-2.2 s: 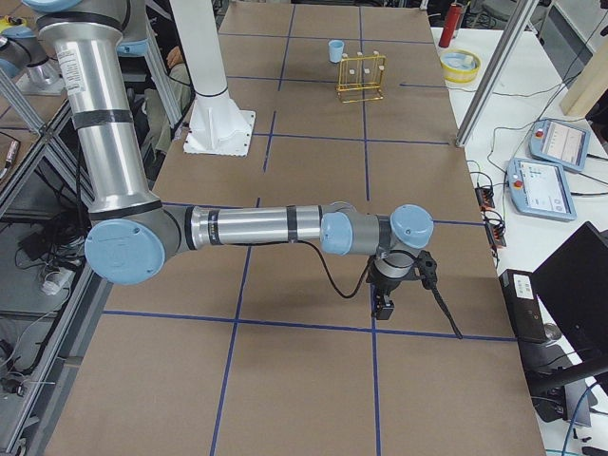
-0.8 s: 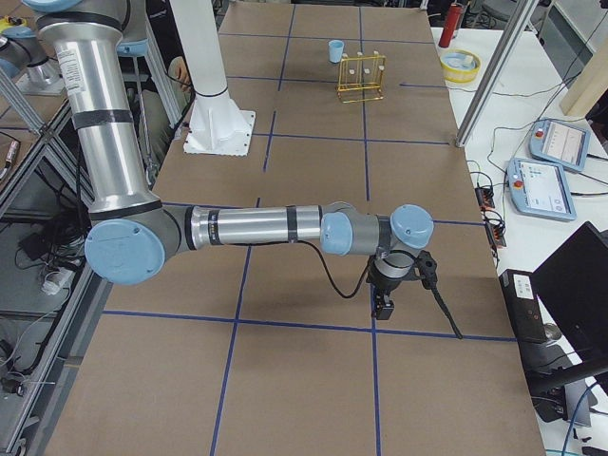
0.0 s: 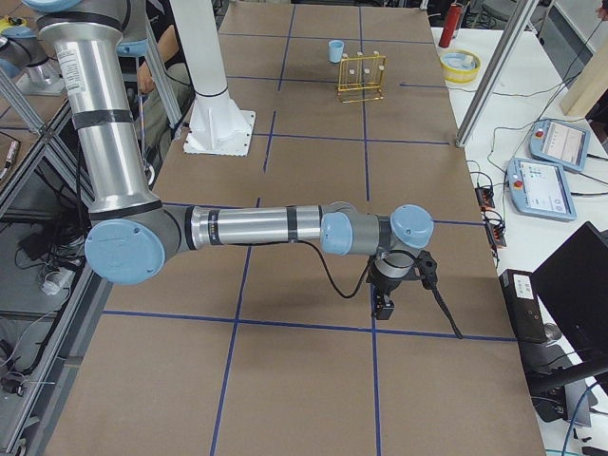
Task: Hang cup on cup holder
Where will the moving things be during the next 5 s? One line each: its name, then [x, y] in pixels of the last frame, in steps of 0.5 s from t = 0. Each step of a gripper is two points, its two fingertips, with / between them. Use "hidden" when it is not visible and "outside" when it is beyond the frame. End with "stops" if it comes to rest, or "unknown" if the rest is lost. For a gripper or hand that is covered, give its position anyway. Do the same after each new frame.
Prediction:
robot's left gripper: outside outside outside outside/[371, 6] [370, 10]/[366, 15] [356, 25]/[355, 29] [349, 22]/[349, 27] [343, 18]/[345, 24] [337, 24]/[339, 31] [333, 32]/[334, 40] [332, 38]/[332, 47]

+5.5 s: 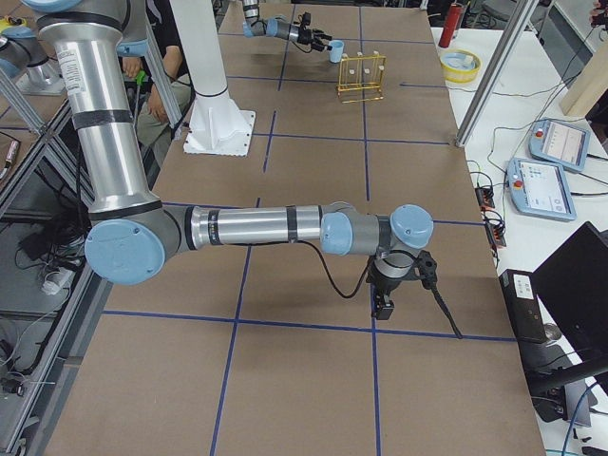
light blue cup: [335, 51] [335, 51] [335, 51] [336, 51] [337, 51] [339, 51] [339, 51] [339, 52] [338, 50] [339, 39] [342, 27]
robot's left gripper: [330, 42]/[330, 51] [330, 46]/[330, 55] [329, 48]/[329, 57] [331, 49]/[332, 58] [340, 46]/[341, 55] [342, 50]/[344, 58] [340, 53]/[342, 62] [339, 57]/[341, 64] [340, 59]/[341, 64] [341, 47]/[341, 53] [348, 25]/[347, 35]

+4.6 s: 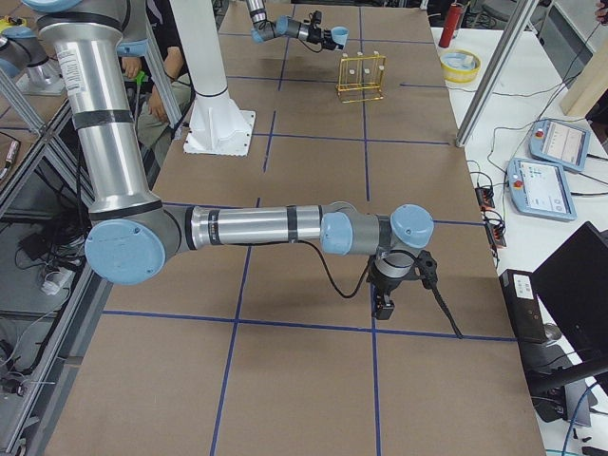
light blue cup: [339, 37] [343, 26] [346, 14] [348, 6] [349, 3] [346, 5] [344, 13] [345, 23] [345, 32] [346, 38] [347, 41]
robot's left gripper: [342, 44]/[342, 51] [349, 22]/[348, 33] [353, 11]/[352, 25] outside/[353, 13] outside/[353, 1] outside/[350, 1] [347, 5]/[346, 11] [348, 18]/[347, 23] [350, 27]/[349, 31] [350, 33]/[349, 35] [351, 36]/[350, 38]

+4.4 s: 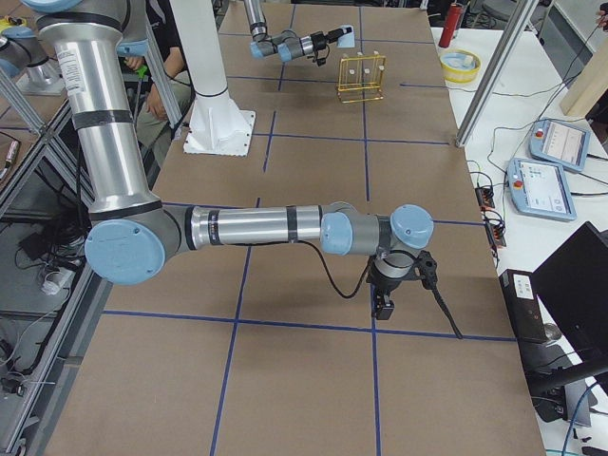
light blue cup: [346, 37] [347, 41] [347, 45] [347, 49] [346, 55] [345, 60] stops
robot's left gripper: [350, 32]/[349, 35] [351, 35]/[350, 38] [352, 40]/[350, 42] [352, 44]/[351, 46] [353, 46]/[351, 48] [352, 47]/[351, 50] [352, 46]/[350, 49] [352, 37]/[350, 43] [349, 26]/[348, 36] [349, 23]/[348, 41] [348, 28]/[345, 49]

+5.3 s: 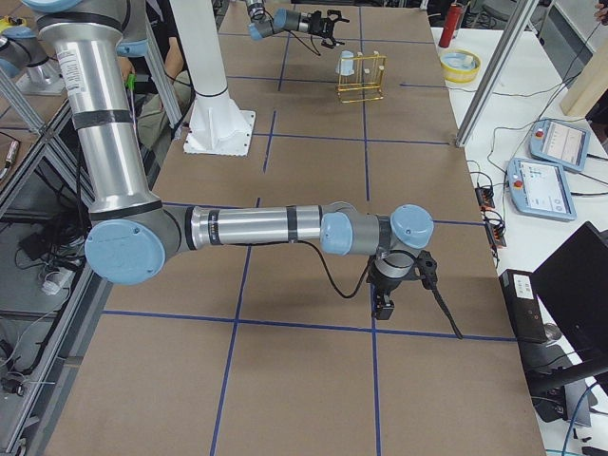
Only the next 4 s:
robot's left gripper: [348, 26]/[344, 46] [344, 35]/[337, 51] [343, 44]/[333, 54] [353, 30]/[341, 38] [356, 21]/[348, 30] [348, 15]/[344, 22] [347, 1]/[343, 8] outside outside

